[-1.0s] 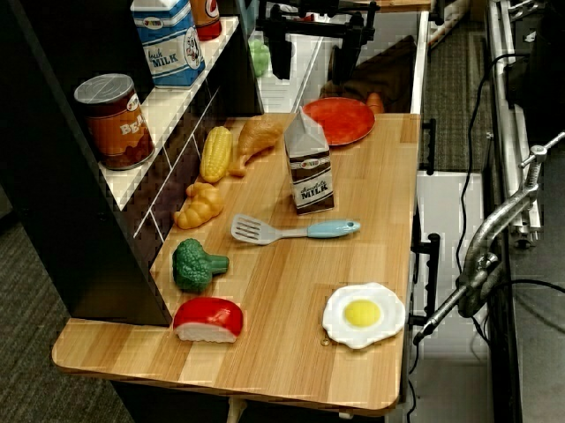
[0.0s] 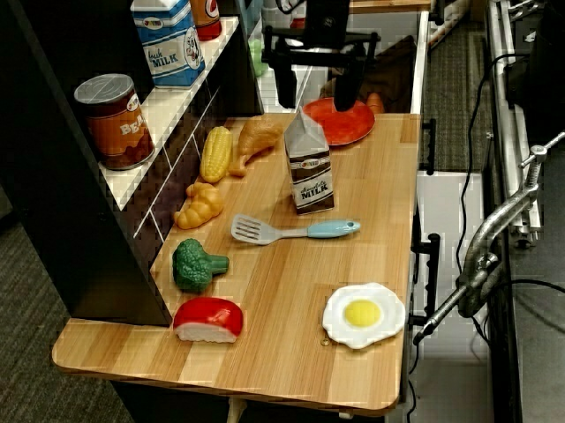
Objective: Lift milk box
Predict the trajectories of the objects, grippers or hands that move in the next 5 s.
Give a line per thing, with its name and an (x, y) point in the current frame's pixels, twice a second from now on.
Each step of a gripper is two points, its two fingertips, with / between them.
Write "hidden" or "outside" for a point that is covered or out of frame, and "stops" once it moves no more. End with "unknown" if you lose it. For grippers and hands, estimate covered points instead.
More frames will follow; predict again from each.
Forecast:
chocolate milk carton: (309, 164) (314, 164) (319, 165) (322, 147) (323, 118) (325, 89) hidden hidden hidden hidden hidden
black robot gripper: (288, 107)/(343, 110) (295, 129)/(349, 130) (302, 151)/(356, 150) (306, 143)/(360, 142) (308, 116)/(362, 115) (309, 88)/(365, 88) outside outside outside outside outside

